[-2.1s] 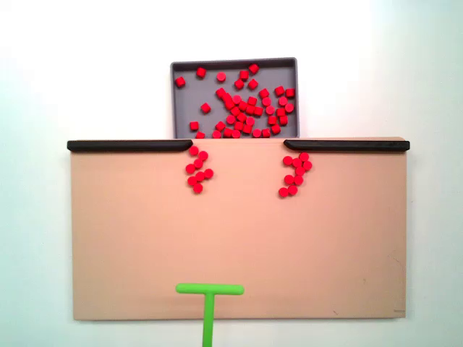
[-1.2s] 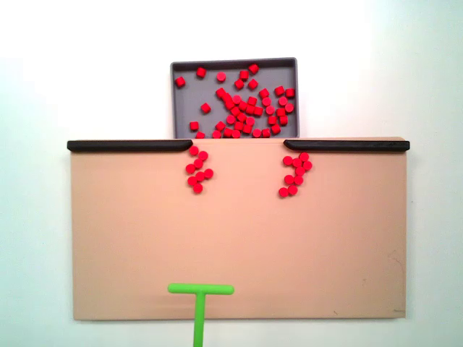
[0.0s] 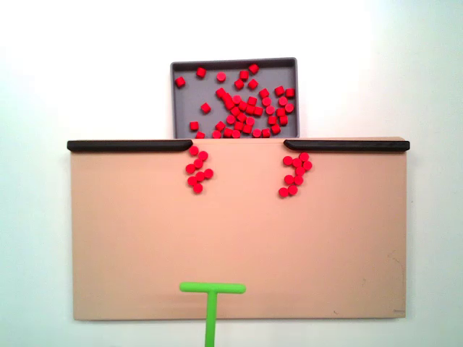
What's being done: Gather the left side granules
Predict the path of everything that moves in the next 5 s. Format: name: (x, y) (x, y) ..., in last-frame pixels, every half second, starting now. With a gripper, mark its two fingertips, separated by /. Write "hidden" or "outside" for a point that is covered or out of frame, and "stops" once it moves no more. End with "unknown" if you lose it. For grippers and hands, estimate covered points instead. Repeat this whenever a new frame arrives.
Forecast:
green T-shaped pusher: (211, 312) (213, 312) (192, 322) (175, 286) (167, 254) (155, 227) (144, 204) (143, 192) (147, 185) (152, 184) (159, 183)
black robot gripper: outside outside outside (135, 302)/(149, 320) (124, 253)/(130, 274) (113, 219)/(115, 240) (103, 194)/(103, 215) (103, 184)/(105, 205) (108, 178)/(110, 198) (116, 177)/(118, 197) (126, 176)/(127, 196)

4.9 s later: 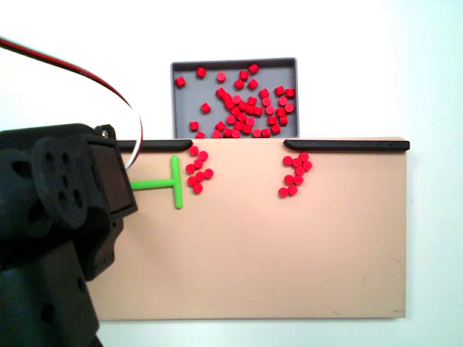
green T-shaped pusher: (157, 184) (167, 180) (179, 176) (190, 172) (210, 167) (218, 168) (192, 176) (168, 207) (209, 267) (223, 290) (226, 288)
red granule: (193, 150) (193, 150) (199, 147) (204, 139) (203, 115) stops
red granule: (203, 155) (204, 155) (205, 154) (210, 152) (228, 146) (235, 145) stops
red granule: (198, 164) (201, 163) (208, 162) (215, 159) (229, 155) (235, 154) stops
red granule: (190, 168) (193, 168) (202, 168) (212, 168) (230, 165) (237, 164) stops
red granule: (208, 173) (210, 172) (216, 169) (222, 166) (239, 165) (246, 166) stops
red granule: (200, 176) (202, 176) (209, 175) (218, 174) (231, 173) (238, 173) stops
red granule: (192, 181) (194, 181) (203, 181) (214, 182) (232, 183) (239, 182) stops
red granule: (198, 188) (198, 189) (205, 191) (214, 192) (227, 195) (227, 196) (224, 199) stops
red granule: (205, 108) (205, 108) (205, 108) (205, 104) (205, 87) stops
black robot gripper: (123, 177)/(124, 197) (136, 173)/(138, 192) (152, 169)/(154, 188) (166, 165)/(168, 184) (191, 160)/(193, 180) (201, 160)/(203, 179) (164, 171)/(167, 191) (131, 216)/(140, 233) (185, 302)/(208, 308) (206, 336)/(234, 338) (211, 335)/(239, 335)

